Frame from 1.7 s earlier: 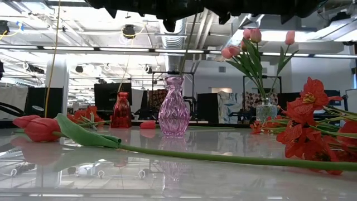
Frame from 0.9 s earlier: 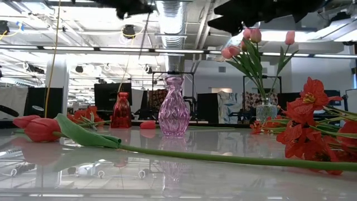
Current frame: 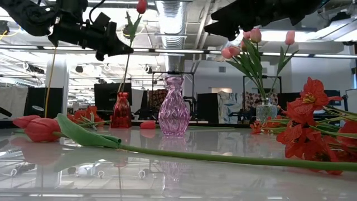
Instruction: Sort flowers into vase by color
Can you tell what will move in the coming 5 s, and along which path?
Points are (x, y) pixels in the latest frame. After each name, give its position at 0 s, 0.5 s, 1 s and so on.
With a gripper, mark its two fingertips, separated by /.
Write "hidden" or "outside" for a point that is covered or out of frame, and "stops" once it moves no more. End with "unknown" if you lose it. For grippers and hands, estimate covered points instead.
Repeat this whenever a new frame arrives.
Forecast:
red tulip with green stem: (131, 45) (128, 53) (125, 59) (132, 72) (135, 78) stops
robot's left gripper: (133, 51)/(133, 51) (133, 63)/(133, 63) (127, 65)/(127, 65) (126, 73)/(129, 70) (120, 60)/(122, 56) (121, 39)/(116, 30) (119, 28)/(108, 16) (109, 22)/(89, 6) (112, 22)/(90, 8) (109, 17)/(85, 2) (108, 16)/outside
robot's right gripper: (211, 17)/(205, 30) (212, 16)/(205, 29) (213, 14)/(205, 28) (213, 14)/(205, 29) (215, 31)/(210, 43) (234, 34)/(222, 49) (249, 29)/(240, 45) (213, 27)/(211, 52) (172, 81)/(186, 91) (160, 93)/(181, 101) (145, 136)/(169, 128)

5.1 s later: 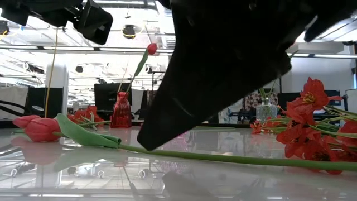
red tulip with green stem: (162, 152) (162, 152) (162, 152) (149, 138) (123, 59) (135, 6) (183, 2) (216, 3) (224, 3) (203, 3) (194, 2)
red tulip with green stem: (56, 130) (56, 130) (56, 130) (50, 129) (40, 124) (54, 131) stops
robot's left gripper: (109, 16)/outside (108, 17)/(84, 0) (104, 15)/outside (103, 15)/outside outside outside (130, 24)/(127, 14) (139, 37)/(139, 28) (149, 6)/outside outside outside
robot's right gripper: (148, 138)/(170, 128) (171, 155)/(188, 141) (192, 164)/(200, 155) (168, 145)/(169, 145) (73, 27)/(74, 28) outside outside outside outside outside outside

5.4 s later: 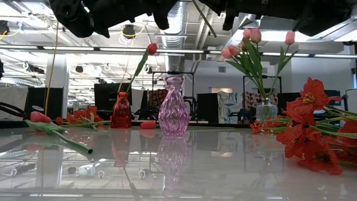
red tulip with green stem: (194, 2) (193, 2) (186, 3) hidden (126, 30) (122, 37) (125, 45) (130, 55) (132, 63) (134, 70) (136, 74)
robot's left gripper: outside outside outside (158, 9)/(158, 9) (130, 41)/(130, 41) (125, 46)/(125, 46) (128, 57)/(128, 57) (132, 70)/(132, 70) (131, 71)/(133, 70) (122, 69)/(126, 67) (107, 83)/(112, 79)
robot's right gripper: outside outside outside/(189, 2) outside/(193, 12) (190, 12)/(193, 27) (189, 18)/(193, 31) (189, 19)/(193, 32) (190, 25)/(193, 37) (193, 40)/(196, 48) (196, 52)/(199, 57) (197, 53)/(199, 58)

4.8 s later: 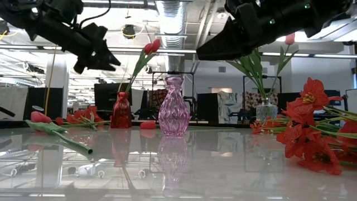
red tulip with green stem: (54, 131) (54, 131) (54, 131) (54, 131) (53, 131) (50, 126) (57, 96) (64, 65) (54, 60) (55, 56) (79, 41)
robot's left gripper: (116, 69)/(120, 65) (106, 74)/(111, 66) (91, 69)/(94, 59) (75, 93)/(63, 88) (54, 129)/(31, 131) (64, 134)/(46, 137) (50, 124)/(50, 124) (65, 68)/(65, 68) (44, 61)/(43, 61) (52, 60)/(52, 60) (88, 35)/(88, 35)

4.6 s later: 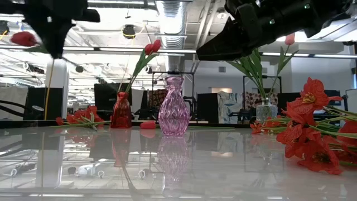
red tulip with green stem: (56, 55) (85, 38) (104, 30) (107, 34) (106, 37) (100, 42) (95, 46) (97, 49) (99, 51) (101, 48) (100, 51)
robot's left gripper: (57, 58)/(57, 58) (92, 32)/(92, 32) (98, 29)/(98, 29) (104, 34)/(104, 34) (100, 34)/(100, 34) (92, 45)/(92, 45) (94, 42)/(94, 42) (97, 46)/(97, 46) (97, 47)/(97, 47) (99, 43)/(99, 43) (98, 48)/(98, 48)

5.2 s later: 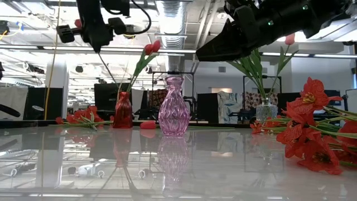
red tulip with green stem: (99, 55) (106, 56) (113, 63) (116, 70) (116, 73) stops
robot's left gripper: (97, 51)/(97, 51) (103, 50)/(103, 50) (112, 58)/(112, 58) (117, 68)/(115, 69) (125, 64)/(112, 67) (126, 58)/(110, 63) (117, 58)/(98, 64) (108, 41)/(87, 47) (102, 40)/(80, 41) (113, 32)/(97, 21) (120, 39)/(115, 29)

